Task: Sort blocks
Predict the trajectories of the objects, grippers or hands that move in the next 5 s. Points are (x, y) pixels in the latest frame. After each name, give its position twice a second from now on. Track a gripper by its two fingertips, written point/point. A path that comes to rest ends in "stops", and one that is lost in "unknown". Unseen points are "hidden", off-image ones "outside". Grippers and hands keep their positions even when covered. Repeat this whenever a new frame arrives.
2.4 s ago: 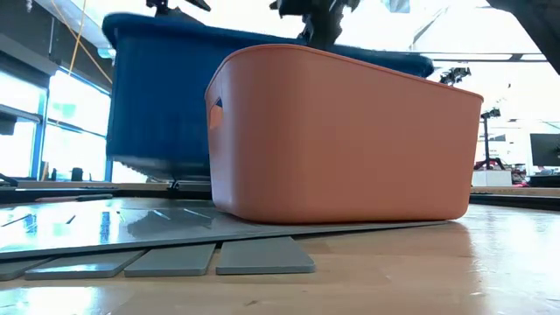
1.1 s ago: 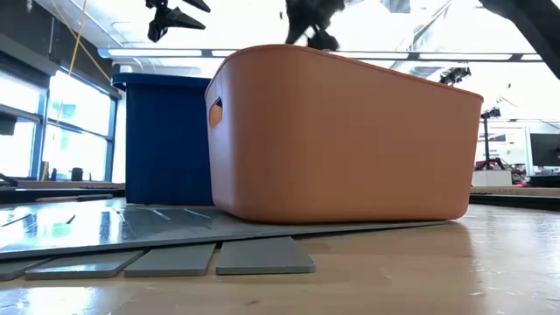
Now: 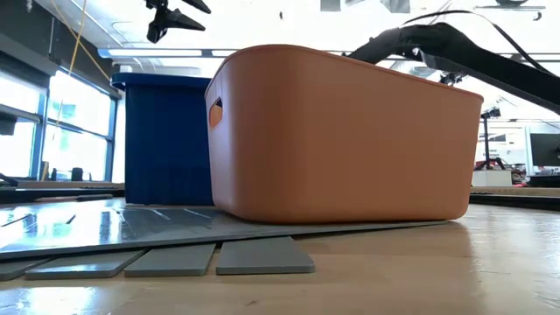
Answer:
blue plastic bin: (254, 140) (254, 140) (254, 140) (254, 140) (254, 140) (254, 140) (254, 140) (254, 140) (259, 132) (282, 110) (287, 103)
right gripper: (302, 153)/(326, 153) (302, 157)/(324, 157) (302, 131)/(324, 131) (306, 109)/(331, 109) (328, 119)/(356, 119) (341, 114)/(370, 114) (320, 65)/(344, 65) (323, 88)/(343, 88) (332, 107)/(340, 107) (339, 71)/(348, 71) (343, 62)/(351, 62)

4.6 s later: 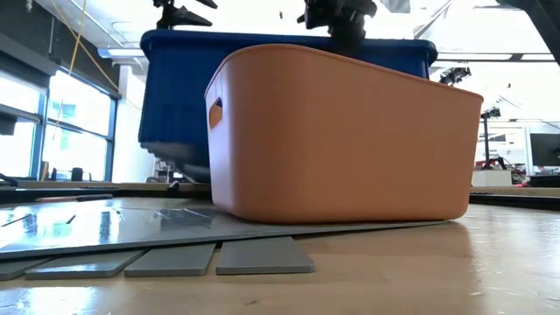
blue plastic bin: (286, 106) (287, 102) (279, 110) (261, 115) (237, 125) (226, 126) stops
orange plastic bin: (341, 136) (341, 136) (341, 136) (341, 136) (341, 136) (363, 128) (375, 122) stops
glossy grey slotted panel: (179, 224) (179, 224) (179, 224) (179, 224) (179, 224) (184, 230) (187, 233) stops
left gripper: (213, 25)/(218, 7) (213, 25)/(218, 7) (213, 25)/(218, 8) (212, 25)/(217, 8) (211, 26)/(216, 9) (211, 25)/(215, 8) (211, 25)/(215, 8) (215, 45)/(226, 29) (227, 80)/(245, 66) (247, 122)/(267, 111) (257, 142)/(275, 135)
right gripper: (341, 65)/(350, 65) (343, 61)/(352, 61) (332, 71)/(340, 71) (318, 81)/(326, 81) (309, 98)/(318, 98) (320, 92)/(330, 92) (322, 88)/(340, 88) (316, 80)/(337, 80) (312, 66)/(336, 67) (326, 49)/(348, 52) (345, 35)/(367, 38)

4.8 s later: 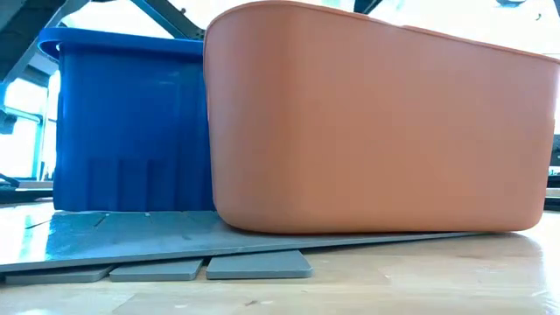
left gripper: (255, 140)/(276, 131) (260, 144)/(273, 140) (258, 131)/(269, 128) (247, 39)/(257, 35) outside outside outside (228, 3)/(232, 0) (225, 5)/(229, 0) stops
right gripper: (341, 42)/(364, 45) (350, 25)/(371, 26) outside outside outside outside outside outside (390, 56)/(420, 64) (355, 102)/(383, 107) (357, 106)/(376, 110)

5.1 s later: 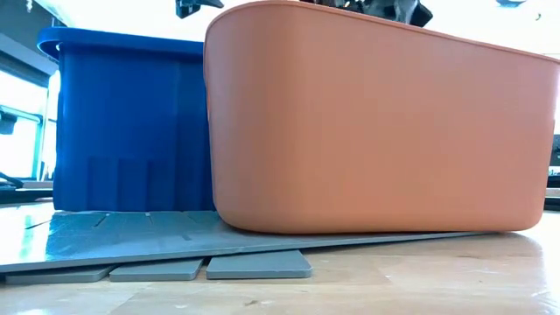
left gripper: (223, 7)/(227, 0) (203, 60)/(220, 45) (229, 101)/(249, 89) (258, 140)/(276, 131) (252, 97)/(267, 90) (247, 54)/(259, 48) (243, 28)/(254, 24) outside outside outside outside
right gripper: (357, 107)/(374, 110) (398, 51)/(416, 54) (355, 12)/(385, 35) (371, 37)/(390, 53) (367, 24)/(383, 36) (363, 12)/(375, 19) (361, 4)/(370, 9) outside outside outside outside

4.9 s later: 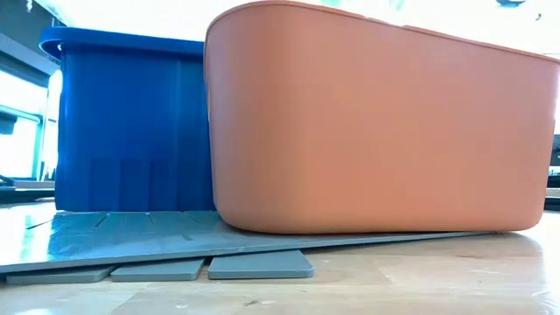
left gripper: outside outside outside outside outside outside outside (200, 21)/(208, 7) (221, 76)/(238, 62) (252, 122)/(271, 113) (260, 138)/(278, 131)
right gripper: outside (378, 10)/(392, 16) (367, 86)/(396, 91) (362, 107)/(386, 111) (362, 105)/(381, 108) (369, 80)/(385, 83) (380, 45)/(395, 48) (388, 18)/(403, 21) outside outside outside

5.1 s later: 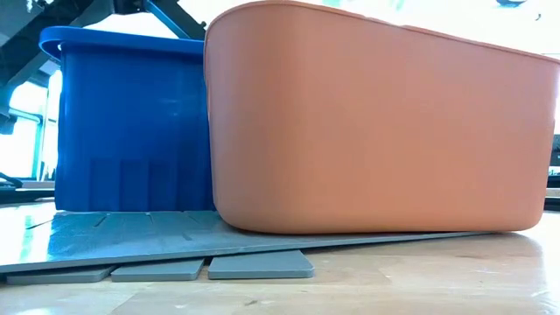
left gripper: (261, 140)/(278, 133) (258, 138)/(270, 133) outside outside outside outside outside outside outside outside (193, 57)/(212, 43)
right gripper: outside outside outside outside outside outside (372, 1)/(398, 5) (375, 49)/(402, 54) (376, 94)/(402, 98) (387, 83)/(410, 87) (406, 50)/(426, 54)

